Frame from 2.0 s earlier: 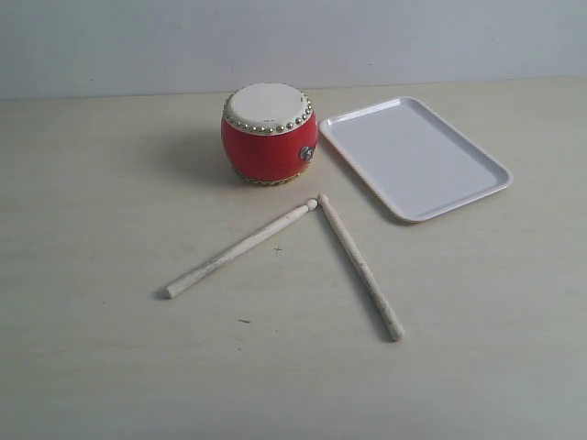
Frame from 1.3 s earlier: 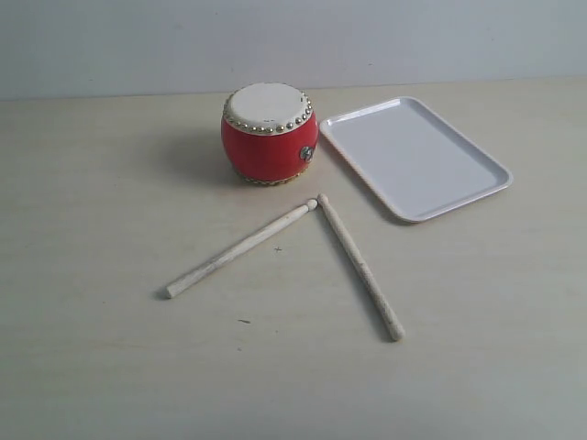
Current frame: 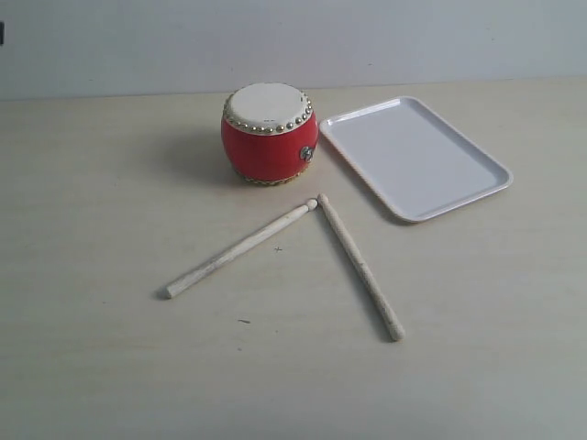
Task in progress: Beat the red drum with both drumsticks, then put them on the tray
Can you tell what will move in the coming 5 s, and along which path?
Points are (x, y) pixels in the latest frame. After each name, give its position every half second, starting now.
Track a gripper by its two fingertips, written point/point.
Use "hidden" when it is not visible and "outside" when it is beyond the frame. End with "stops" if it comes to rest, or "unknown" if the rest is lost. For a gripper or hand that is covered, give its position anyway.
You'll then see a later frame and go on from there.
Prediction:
wooden drumstick: (241, 248) (241, 248) (241, 248) (241, 248) (241, 248) (241, 248) (241, 248) (236, 228) (229, 193) (212, 117) (185, 58)
robot's left gripper: outside outside (15, 135)/(16, 135) (166, 220)/(185, 249) (197, 240)/(218, 277) (198, 247)/(218, 283) (197, 253)/(219, 289) (201, 268)/(215, 291) (203, 270)/(210, 281) (180, 135)/(194, 144) (173, 96)/(189, 105)

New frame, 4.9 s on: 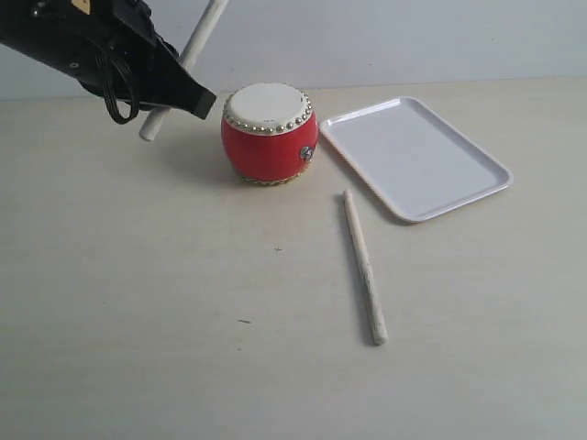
wooden drumstick: (189, 59) (169, 58) (122, 64) (124, 66) (124, 68) (125, 69) (126, 70) (126, 74) (127, 83) (161, 112) (180, 133)
wooden drumstick: (364, 267) (363, 268) (362, 268) (360, 268) (361, 268) (364, 268) (364, 270) (387, 186) (365, 89) (358, 84) (352, 105)
robot's left gripper: (171, 92)/(187, 101) (149, 91)/(165, 99) (109, 95)/(126, 102) (111, 96)/(127, 103) (111, 99)/(127, 105) (112, 100)/(129, 106) (113, 100)/(129, 106) (109, 108)/(126, 114) (104, 124)/(120, 131) (132, 146)/(146, 154) (152, 173)/(164, 181)
robot's right gripper: outside (431, 194)/(431, 194) (380, 277)/(380, 277) (354, 279)/(387, 269) (351, 290)/(383, 282) (358, 296)/(382, 289) (367, 299)/(381, 295) (408, 279)/(423, 271) (388, 85)/(401, 74) (383, 132)/(392, 122) (367, 94)/(378, 85)

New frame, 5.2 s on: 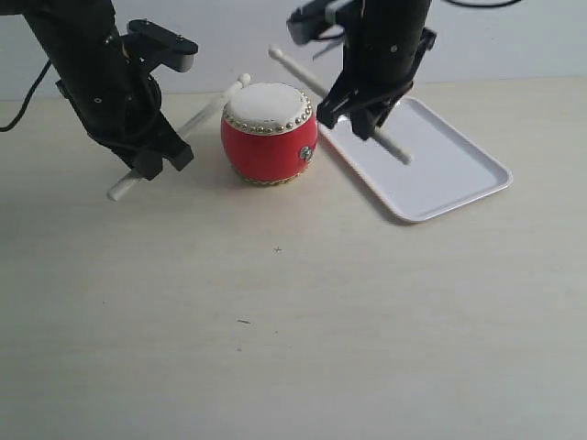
wooden drumstick: (179, 137) (180, 119) (190, 137) (188, 129) (186, 126) (182, 90) (206, 158) (210, 151) (196, 97) (191, 60) (222, 97)
wooden drumstick: (340, 105) (335, 89) (338, 45) (332, 59) (330, 74) (327, 106) (378, 0) (367, 0) (385, 2) (404, 17) (427, 86)
robot's left gripper: (144, 169)/(156, 177) (147, 156)/(160, 163) (157, 164)/(169, 171) (160, 175)/(172, 182) (157, 140)/(170, 148) (152, 133)/(165, 141) (171, 195)/(181, 203) (174, 190)/(184, 198) (161, 161)/(172, 169) (173, 101)/(186, 110) (206, 159)/(218, 168)
robot's right gripper: (359, 131)/(370, 123) (346, 105)/(358, 97) (341, 97)/(352, 90) (333, 92)/(346, 86) (331, 154)/(342, 148) (328, 134)/(339, 128) outside outside (365, 4)/outside (419, 48)/(431, 41) (437, 128)/(447, 123)

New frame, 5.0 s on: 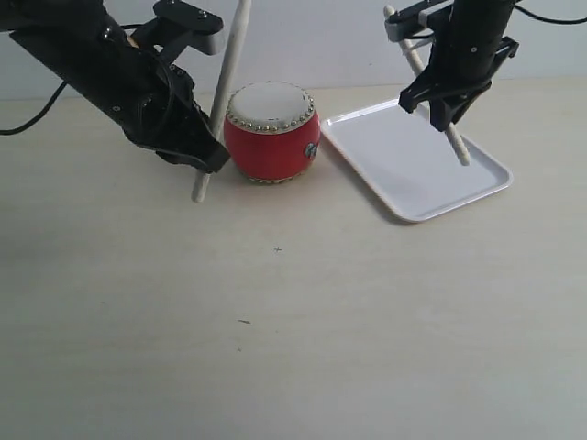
wooden drumstick: (222, 97) (231, 80) (237, 68) (239, 64) (237, 63) (222, 60) (206, 58) (189, 56) (172, 54) (171, 53) (196, 51)
wooden drumstick: (427, 86) (428, 68) (429, 74) (432, 115) (437, 143) (445, 142) (453, 141) stops
robot's left gripper: (206, 159)/(218, 168) (232, 142)/(243, 151) (234, 127)/(246, 135) (237, 120)/(249, 129) (239, 121)/(250, 129) (243, 120)/(254, 128) (211, 119)/(222, 126) (188, 100)/(193, 102) (192, 105)/(196, 106) (199, 93)/(203, 91) (228, 91)/(232, 90)
robot's right gripper: (437, 128)/(447, 123) (437, 106)/(448, 100) (432, 137)/(442, 131) (449, 145)/(458, 139) (451, 163)/(461, 157) (455, 162)/(472, 152) (407, 131)/(435, 120) (292, 37)/(313, 41) (223, 24)/(242, 24) (185, 33)/(203, 28) (187, 36)/(205, 30)

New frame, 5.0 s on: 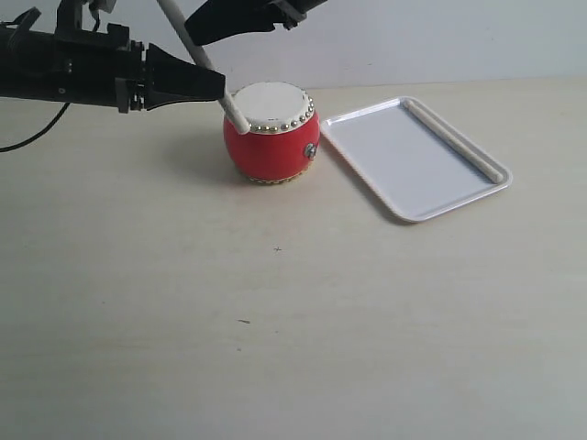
wooden drumstick: (196, 51) (208, 55) (211, 56) (263, 54) (328, 52) (382, 56) (389, 84) (396, 112) (397, 130) (393, 142) (392, 160)
robot's left gripper: (228, 91)/(232, 90) (240, 95)/(244, 94) (242, 95)/(246, 95) (235, 93)/(254, 88) (202, 71)/(202, 71) (132, 46)/(132, 46) (84, 19)/(84, 19) stops
robot's right gripper: (187, 36)/(205, 30) (189, 57)/(206, 52) (187, 44)/(194, 44) (186, 43)/(193, 43) (348, 46)/(358, 45) (375, 53)/(386, 51) (398, 56)/(410, 54) (392, 120)/(403, 118) (387, 143)/(398, 141) (383, 148)/(394, 146) (382, 165)/(393, 163)

